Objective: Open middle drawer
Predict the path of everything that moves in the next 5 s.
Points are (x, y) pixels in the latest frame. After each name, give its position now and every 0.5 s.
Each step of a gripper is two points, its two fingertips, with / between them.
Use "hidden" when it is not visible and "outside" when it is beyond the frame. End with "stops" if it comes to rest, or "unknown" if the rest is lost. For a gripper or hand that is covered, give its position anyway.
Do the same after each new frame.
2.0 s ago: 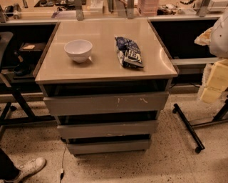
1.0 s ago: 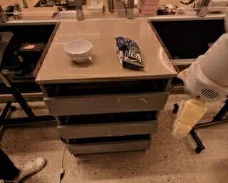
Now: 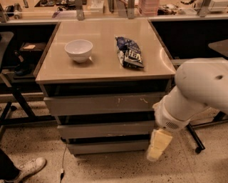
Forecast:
robot gripper: (151, 159)/(153, 107) (142, 161)/(144, 112) (133, 162)/(135, 118) (128, 159)/(130, 118) (125, 156)/(128, 118) (123, 156)/(126, 120) (122, 157)/(125, 122) (121, 154)/(125, 122) (122, 152)/(126, 120) (122, 151)/(126, 120) (121, 152)/(126, 123)

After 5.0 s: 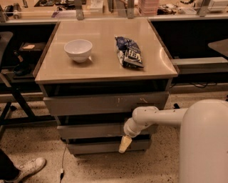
gray wooden drawer: (108, 126) (108, 127) (108, 129) (108, 131) (108, 133) (109, 136) (109, 138) (109, 140) stops
robot gripper: (121, 152)/(126, 123) (122, 154)/(126, 124) (123, 157)/(127, 124) (124, 161)/(128, 127) (125, 167)/(129, 132) (127, 172)/(130, 137) (128, 175)/(131, 140) (131, 179)/(134, 143) (132, 180)/(135, 144) (131, 178)/(134, 142) (129, 178)/(133, 143)

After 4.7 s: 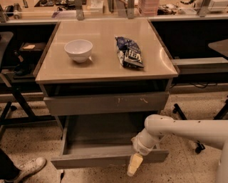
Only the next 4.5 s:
gray wooden drawer: (109, 142) (109, 142) (110, 143) (110, 146) (110, 148) (111, 152) (110, 156) (110, 159) stops
robot gripper: (130, 175)/(132, 140) (129, 180)/(133, 145) (131, 182)/(134, 149) (133, 182)/(136, 154) (136, 182)/(137, 158) (139, 182)/(140, 164) (143, 182)/(143, 172) (147, 182)/(147, 177) (151, 182)/(152, 171) (156, 182)/(158, 165)

